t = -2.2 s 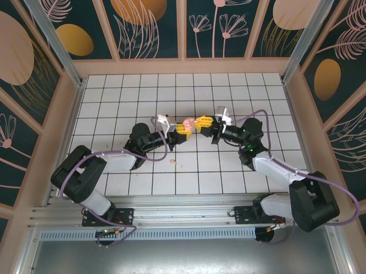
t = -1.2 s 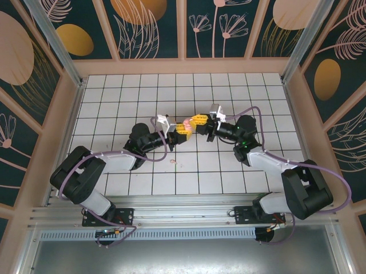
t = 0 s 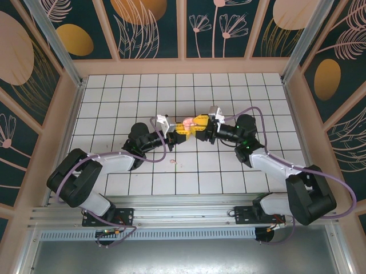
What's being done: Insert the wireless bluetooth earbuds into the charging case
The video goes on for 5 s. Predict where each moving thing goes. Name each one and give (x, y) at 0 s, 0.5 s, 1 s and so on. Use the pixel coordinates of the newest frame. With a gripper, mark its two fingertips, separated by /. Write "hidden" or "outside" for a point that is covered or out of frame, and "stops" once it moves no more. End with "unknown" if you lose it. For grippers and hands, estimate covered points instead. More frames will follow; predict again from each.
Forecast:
robot's right gripper: (191, 127)/(193, 121) (195, 123)/(201, 112) (192, 121)/(202, 112) (188, 123)/(198, 114) (188, 125)/(198, 117) (189, 124)/(199, 116) (193, 123)/(203, 115) (194, 122)/(204, 114) stops

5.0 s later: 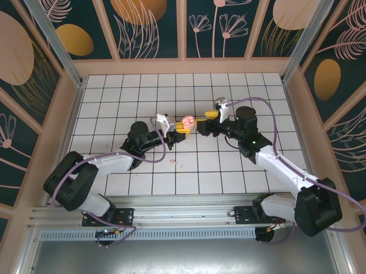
pink charging case: (188, 122) (188, 123) (189, 123) (188, 123) (183, 120) (169, 116) (151, 116) (143, 116) stops
pink earbud: (190, 124) (190, 125) (190, 125) (190, 125) (184, 121) (170, 117) (153, 116) (145, 116) stops
robot's left gripper: (188, 127)/(190, 129) (188, 127)/(189, 129) (189, 127)/(190, 130) (188, 129)/(190, 131) (186, 126)/(187, 128) (169, 120)/(171, 121) (152, 120)/(154, 121) (144, 120)/(147, 121) stops
robot's right gripper: (196, 121)/(205, 114) (194, 116)/(203, 108) (194, 119)/(202, 113) (194, 122)/(203, 115) (202, 118)/(212, 117) (196, 128)/(206, 127) (179, 143)/(187, 140) (170, 158)/(176, 154) (169, 162)/(174, 158) stops

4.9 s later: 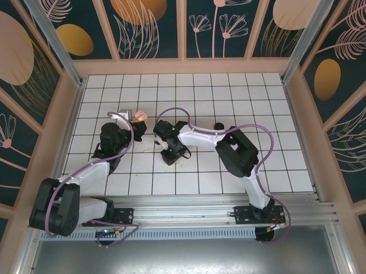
pink charging case: (141, 116) (141, 116) (142, 117) (149, 118) (166, 119) (182, 121) (190, 122) stops
pink earbud: (143, 116) (143, 117) (143, 117) (151, 118) (167, 121) (183, 123) (190, 124) (190, 124) hidden hidden hidden
robot's left gripper: (142, 120)/(145, 121) (142, 121)/(145, 121) (142, 121)/(145, 121) (147, 121)/(149, 121) (172, 124)/(174, 126) (186, 125)/(187, 127) (190, 126)/(190, 129) stops
robot's right gripper: (170, 162)/(175, 158) (171, 162)/(175, 158) (174, 161)/(177, 159) (179, 146)/(182, 144) (194, 114)/(197, 113) (195, 108)/(197, 107) (191, 110)/(193, 109) (189, 113)/(191, 112) (186, 117)/(188, 115) (187, 116)/(189, 115) (188, 119)/(190, 118)

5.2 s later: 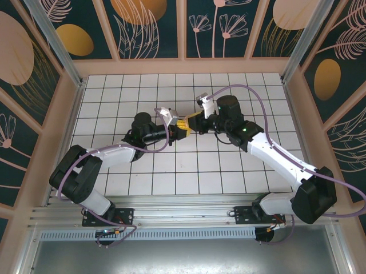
pink charging case: (190, 122) (191, 122) (192, 123) (194, 123) (196, 124) (198, 126) (198, 126) (199, 126) (201, 127) (202, 128) (202, 131)
robot's left gripper: (190, 126)/(191, 128) (190, 126)/(191, 128) (192, 128)/(193, 131) (194, 127)/(194, 130) (195, 127)/(195, 130) (197, 130)/(197, 133) (197, 130)/(197, 133) (198, 129)/(198, 132) (199, 129)/(199, 132) (200, 131)/(200, 134) (201, 132)/(201, 135)
robot's right gripper: (187, 120)/(190, 118) (187, 120)/(193, 116) (200, 112)/(206, 108) (211, 117)/(217, 110) (213, 134)/(217, 116) (207, 140)/(210, 122) (200, 139)/(201, 122) (209, 137)/(211, 123) (211, 132)/(215, 119) (202, 136)/(203, 122) (202, 136)/(203, 126)

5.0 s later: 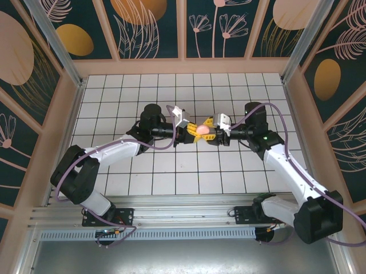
pink charging case: (202, 131) (206, 122) (205, 124) (204, 126) (203, 128) stops
robot's left gripper: (201, 132)/(201, 135) (205, 125)/(206, 126) (205, 127)/(207, 127) (205, 129)/(207, 129) (204, 132)/(206, 132) (197, 132)/(204, 130) (169, 114)/(185, 114) (102, 121)/(123, 117) (95, 131)/(116, 125) (91, 128)/(111, 122) (91, 128)/(112, 122)
robot's right gripper: (202, 136)/(203, 126) (218, 125)/(225, 118) (228, 118)/(236, 119) (229, 120)/(236, 121) (228, 120)/(235, 122) (228, 120)/(235, 121) (230, 118)/(244, 120) (247, 124)/(266, 129) (251, 127)/(270, 131) (245, 123)/(264, 125) (245, 123)/(264, 125)

